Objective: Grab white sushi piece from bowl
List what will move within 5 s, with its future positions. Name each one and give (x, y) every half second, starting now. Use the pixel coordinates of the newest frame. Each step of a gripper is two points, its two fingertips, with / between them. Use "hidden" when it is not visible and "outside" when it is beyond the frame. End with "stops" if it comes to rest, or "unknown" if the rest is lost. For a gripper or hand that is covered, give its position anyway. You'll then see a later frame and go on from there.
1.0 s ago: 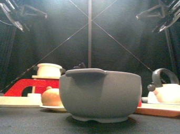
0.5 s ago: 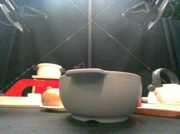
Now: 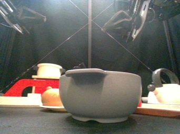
gray bowl: (100, 95) (100, 95) (100, 95) (100, 95) (100, 95) (101, 95) (102, 95) (102, 95) (102, 95) (102, 95) (105, 95)
left gripper: (46, 19)/(45, 21) (50, 33)/(48, 36) (50, 36)/(48, 38) stops
right gripper: (102, 29)/(103, 31) (93, 47)/(95, 49) (87, 59)/(90, 61) (83, 66)/(87, 68) (80, 74)/(84, 74) (77, 77)/(82, 78) (75, 74)/(82, 77) (82, 38)/(87, 56) (87, 55)/(96, 77) (87, 68)/(100, 85) (86, 78)/(96, 88)

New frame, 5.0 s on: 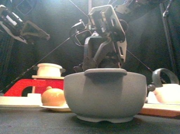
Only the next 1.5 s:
right gripper: (86, 78)/(96, 88) (87, 85)/(93, 89) (88, 75)/(93, 80) (89, 64)/(93, 70)

